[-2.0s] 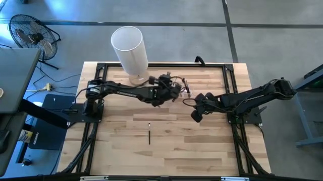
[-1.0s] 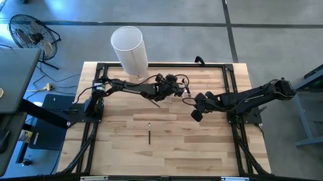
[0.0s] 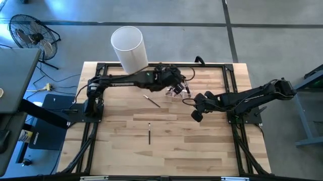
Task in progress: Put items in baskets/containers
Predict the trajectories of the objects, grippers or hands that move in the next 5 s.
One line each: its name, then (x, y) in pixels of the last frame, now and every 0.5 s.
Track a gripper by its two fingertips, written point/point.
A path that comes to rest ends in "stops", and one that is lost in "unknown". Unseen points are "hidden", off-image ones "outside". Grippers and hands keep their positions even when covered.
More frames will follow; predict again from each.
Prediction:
robot's left gripper: (173, 72)/(177, 76) (174, 101)/(176, 103) (166, 136)/(166, 136) (149, 128)/(149, 128) (138, 115)/(138, 115) (150, 115)/(152, 116) (150, 121)/(153, 121) (149, 125)/(152, 125) (147, 123)/(151, 123) (147, 123)/(151, 124) (150, 124)/(150, 124)
robot's right gripper: (194, 106)/(194, 106) (194, 111)/(194, 111) (194, 112)/(194, 112) (190, 113)/(190, 113) (188, 108)/(188, 108) (189, 109)/(189, 109) (191, 110)/(191, 110) (191, 112)/(191, 112) stops

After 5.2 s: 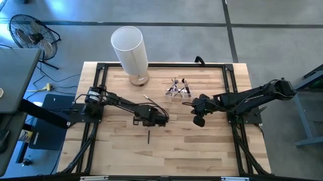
black brush with silver band: (149, 133) (162, 122) (175, 105) (185, 84) (185, 85) (183, 87) (182, 89) stops
robot's left gripper: (151, 123)/(151, 123) (159, 113)/(159, 113) (179, 93)/(179, 93) (191, 75)/(191, 75) (192, 74)/(192, 74) (190, 81)/(190, 81) (190, 83)/(190, 83) (187, 81)/(187, 83) (186, 77)/(187, 81) (179, 89)/(180, 91) (160, 126)/(160, 126)
robot's right gripper: (191, 113)/(191, 113) (194, 113)/(194, 113) (196, 112)/(196, 112) (198, 108)/(198, 108) (199, 106)/(199, 106) (198, 106)/(198, 106) (198, 105)/(198, 105) (198, 105)/(198, 105) (197, 104)/(197, 104) (196, 107)/(196, 107) (188, 108)/(188, 108)

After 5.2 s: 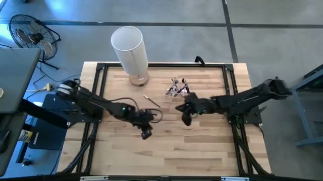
thin silver-tipped makeup brush: (152, 101) (152, 101) (152, 101) (152, 101) (155, 104) (158, 107) (163, 111) (174, 114) (188, 83) (187, 85) (186, 87)
robot's left gripper: (153, 129)/(153, 129) (133, 128)/(133, 128) (128, 128)/(128, 128) (127, 127)/(127, 127) (127, 127)/(127, 127) (127, 127)/(127, 127) (128, 127)/(128, 127) (131, 126)/(131, 126) (140, 118)/(140, 118) stops
robot's right gripper: (176, 108)/(176, 108) (151, 103)/(151, 103) (144, 99)/(145, 97) (143, 97)/(145, 94) (144, 97)/(145, 97) (145, 103)/(145, 103) (151, 108)/(151, 108) (168, 105)/(168, 105) (184, 80)/(184, 80) (184, 77)/(184, 77) (182, 80)/(182, 79)

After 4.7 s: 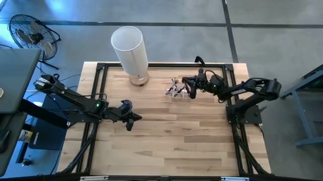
robot's left gripper: (142, 118)/(142, 118) (142, 119)/(142, 119) (141, 119)/(141, 119) (143, 113)/(143, 113) (144, 106)/(144, 106) (134, 104)/(134, 104) (126, 108)/(126, 108) (128, 102)/(128, 102) stops
robot's right gripper: (182, 79)/(182, 79) (181, 81)/(182, 79) (186, 82)/(186, 79) (190, 90)/(190, 90) (187, 97)/(187, 97) (183, 105)/(183, 105) (181, 103)/(181, 103) (182, 102)/(182, 102) (182, 104)/(182, 104) (191, 111)/(191, 111) (201, 109)/(201, 109)

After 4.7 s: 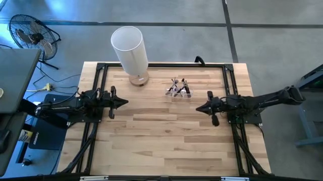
robot's right gripper: (196, 110)/(196, 110) (206, 109)/(206, 109) (204, 108)/(204, 108) stops

